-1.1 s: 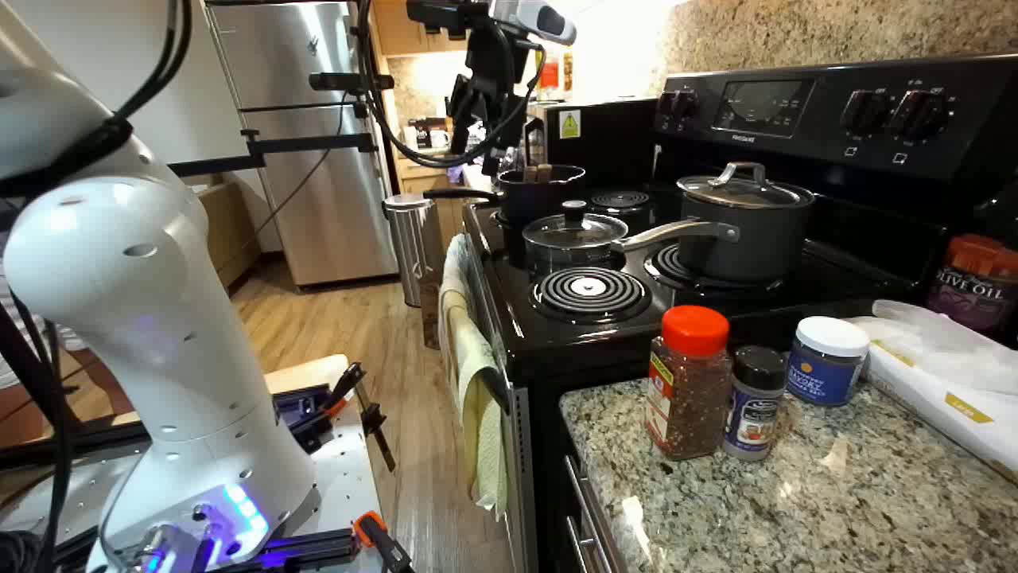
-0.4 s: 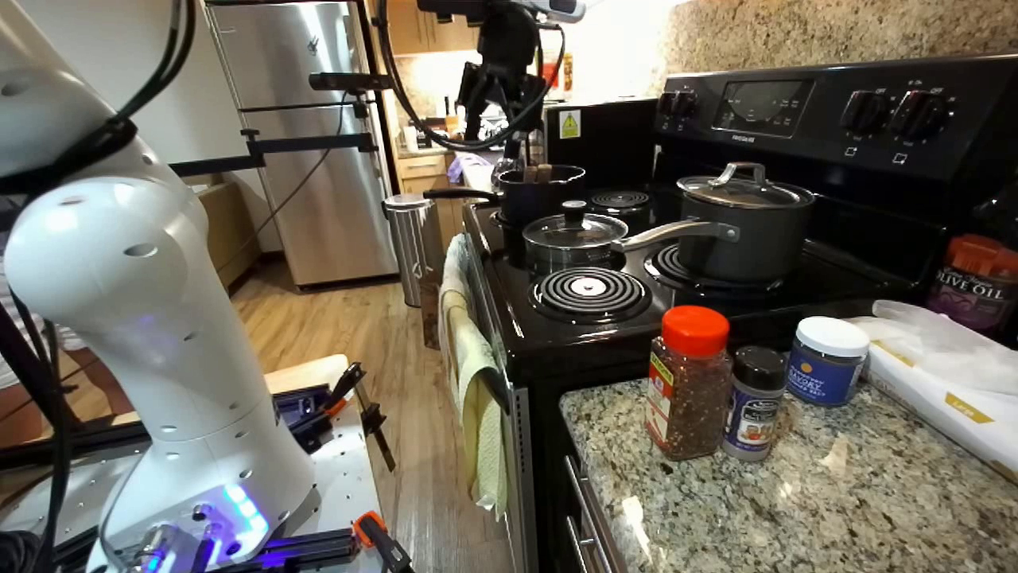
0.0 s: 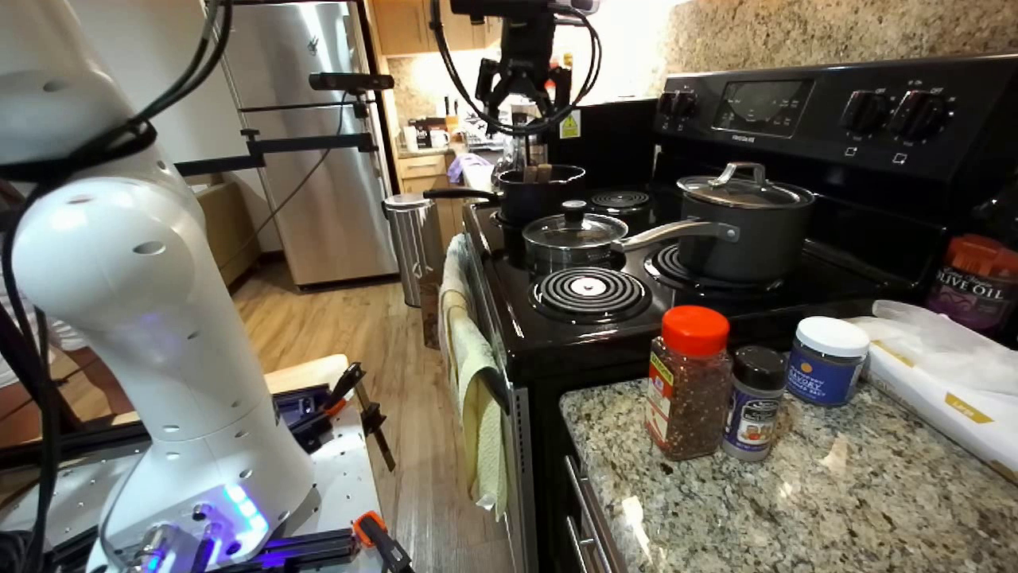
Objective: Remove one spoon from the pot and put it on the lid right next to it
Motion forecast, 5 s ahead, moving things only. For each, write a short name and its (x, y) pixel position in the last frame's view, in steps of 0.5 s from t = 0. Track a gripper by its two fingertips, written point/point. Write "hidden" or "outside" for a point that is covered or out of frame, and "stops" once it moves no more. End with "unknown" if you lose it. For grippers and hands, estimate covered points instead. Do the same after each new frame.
wooden spoon: (536, 166) (536, 166) (536, 166) (536, 166) (536, 166) (536, 165) (538, 162) (542, 145) (548, 135) (559, 135) (569, 135)
gripper: (540, 144)/(494, 135) (563, 146)/(515, 147) (570, 142)/(522, 145) (557, 163)/(510, 163) (549, 171)/(505, 171) (550, 176)/(521, 177) (545, 175)/(531, 175) (547, 160)/(533, 160) (555, 122)/(541, 123) (560, 125)/(546, 125) (552, 143)/(538, 141)

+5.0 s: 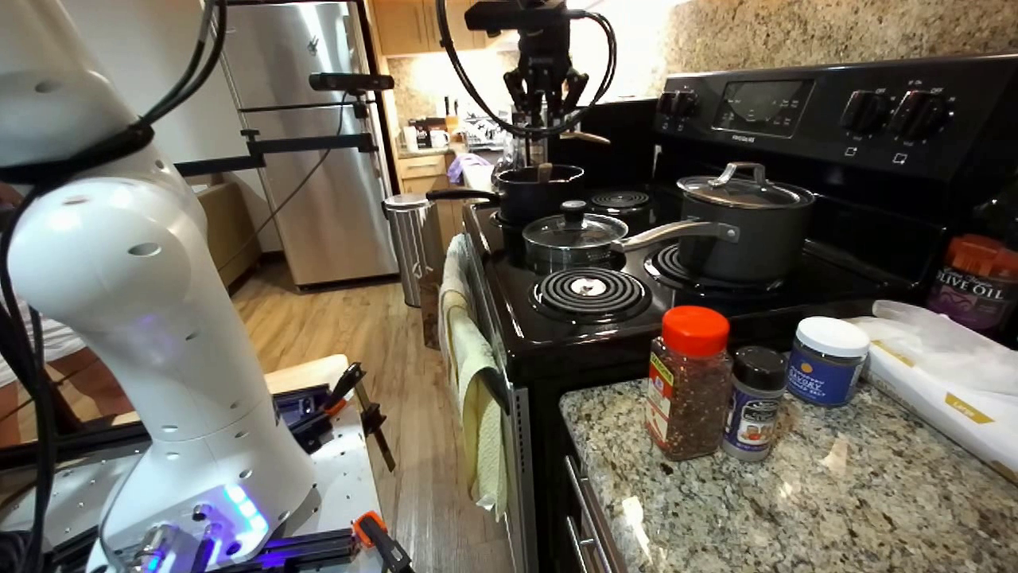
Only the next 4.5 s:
wooden spoon: (569, 135) (593, 148) (580, 183) (561, 197) (555, 200) stops
gripper: (552, 143)/(538, 141) (565, 155)/(552, 154) (541, 203)/(530, 200) (518, 216)/(507, 213) (519, 216)/(509, 213) (519, 224)/(509, 221) (522, 227)/(512, 224) (535, 226)/(509, 218) (541, 221)/(507, 211) (523, 189)/(488, 183)

